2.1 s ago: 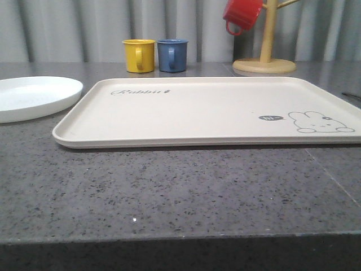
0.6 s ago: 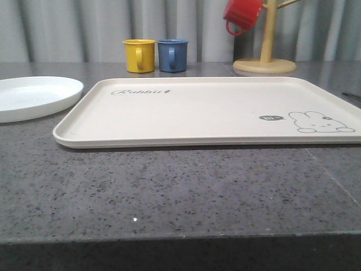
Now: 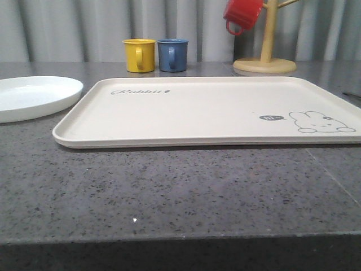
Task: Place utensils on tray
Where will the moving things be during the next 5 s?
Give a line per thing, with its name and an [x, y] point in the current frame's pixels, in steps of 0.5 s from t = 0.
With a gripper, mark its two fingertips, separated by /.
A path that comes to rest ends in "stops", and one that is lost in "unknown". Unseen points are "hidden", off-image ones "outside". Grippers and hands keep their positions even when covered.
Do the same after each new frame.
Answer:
white round plate: [21, 99] [21, 99] [21, 99] [21, 99] [21, 99] [25, 75] [84, 51] [160, 88] [157, 97] [155, 107] [155, 107]
left gripper: outside outside outside outside outside outside outside [110, 71]/[102, 76] [111, 50]/[92, 54] [112, 28]/[83, 32] outside

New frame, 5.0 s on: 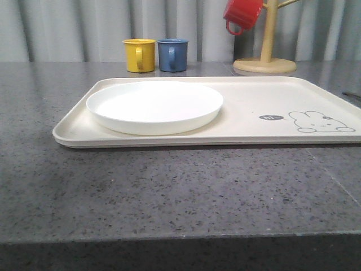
metal fork: [355, 97] [355, 97] [355, 97] [355, 97] [355, 97] [337, 91] [316, 86] [296, 81] [280, 100] [272, 111] [272, 111]
right gripper: outside outside outside outside outside outside outside [273, 76]/[281, 78] [260, 95]/[275, 96] [253, 106]/[272, 106] outside

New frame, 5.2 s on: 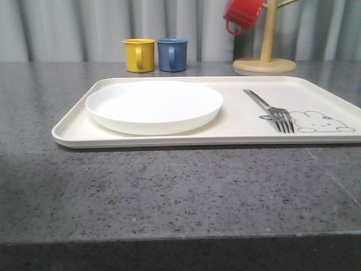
metal chopsticks: hidden hidden hidden hidden [330, 83] [308, 104] [299, 112] stops
right gripper: outside outside outside outside [330, 83]/[342, 86] [302, 98]/[319, 102] outside outside outside outside [323, 77]/[332, 80]

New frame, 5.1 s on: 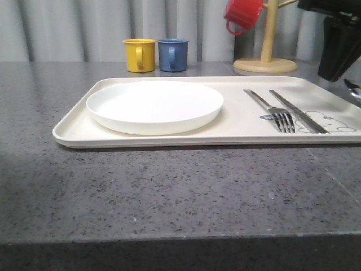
metal spoon: [342, 81] [338, 97] [336, 111] stops
right gripper: [323, 77]/[332, 80] [319, 88]/[336, 91] [318, 73]/[341, 76] outside outside outside outside outside outside outside outside

